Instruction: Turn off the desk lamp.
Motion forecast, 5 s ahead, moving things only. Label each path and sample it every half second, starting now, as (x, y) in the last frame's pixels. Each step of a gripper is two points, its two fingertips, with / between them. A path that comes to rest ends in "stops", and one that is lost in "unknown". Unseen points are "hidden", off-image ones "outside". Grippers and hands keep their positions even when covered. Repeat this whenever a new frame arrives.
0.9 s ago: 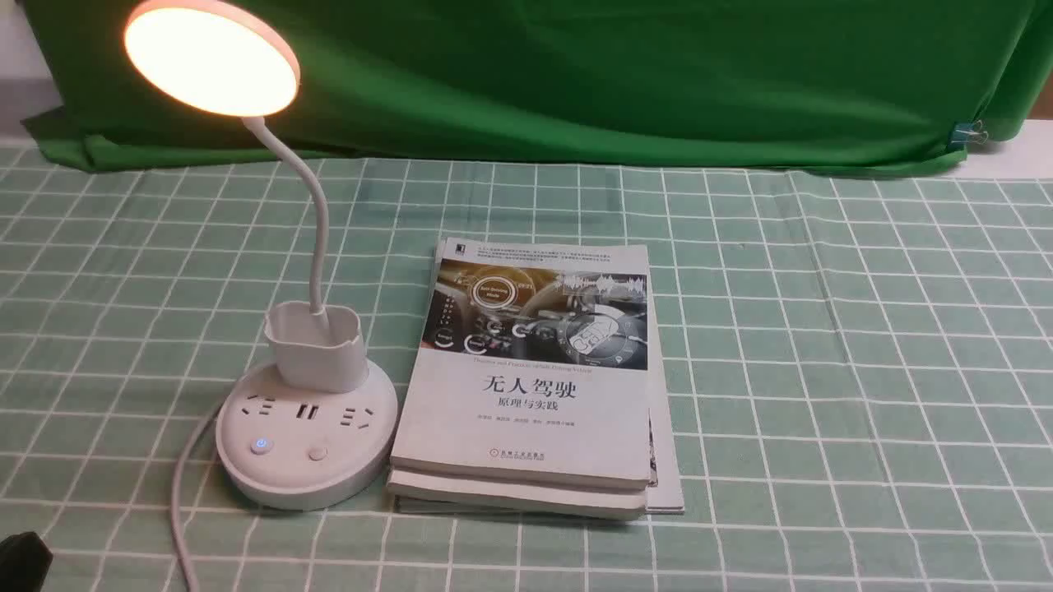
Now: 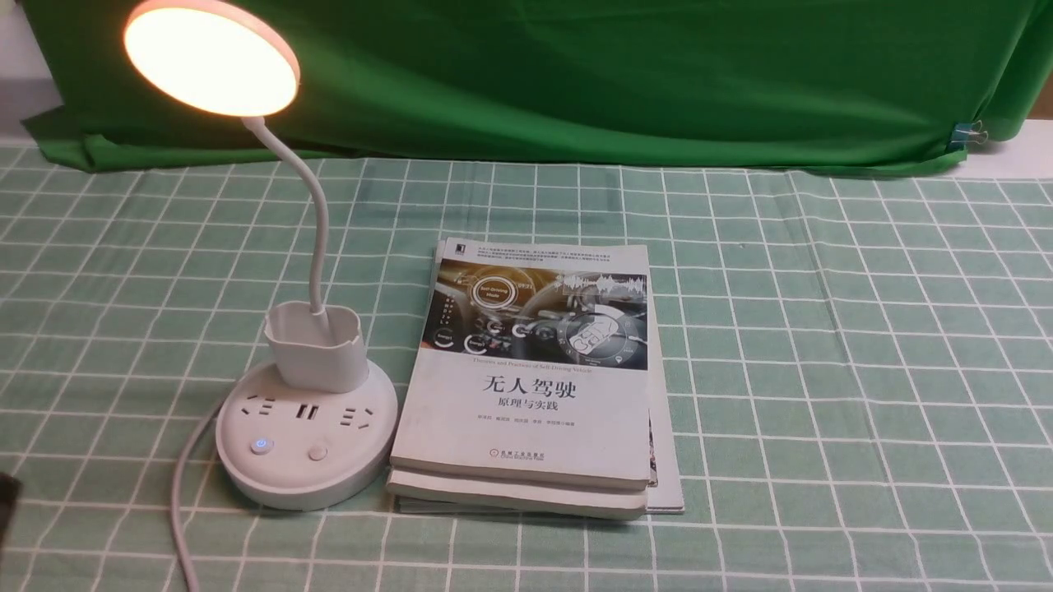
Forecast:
robot's left gripper: outside outside (172, 496)/(172, 496) (286, 481)/(286, 481) (308, 464)/(308, 464) (326, 477)/(326, 477) (320, 446)/(321, 446) (328, 464)/(328, 464) (324, 423)/(324, 423) (326, 460)/(326, 460) (317, 415)/(317, 415)

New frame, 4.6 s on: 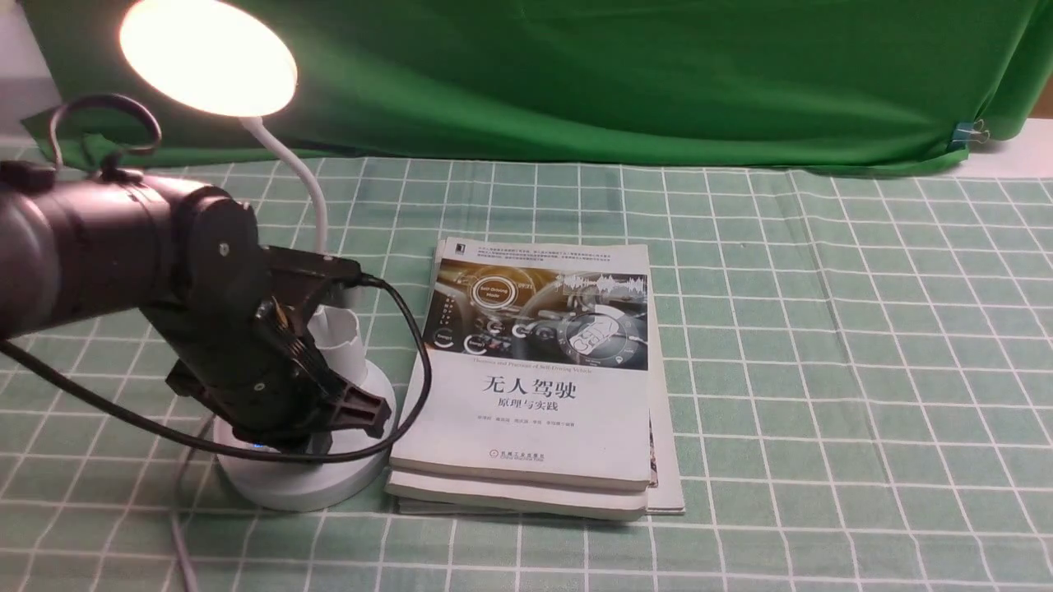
robot's left gripper: (323, 457)/(323, 457) (317, 416)/(317, 416) (322, 452)/(322, 452) (313, 417)/(313, 417) (179, 378)/(179, 378) (98, 493)/(98, 493) (131, 565)/(131, 565) (0, 540)/(0, 540) (9, 566)/(9, 565) stops

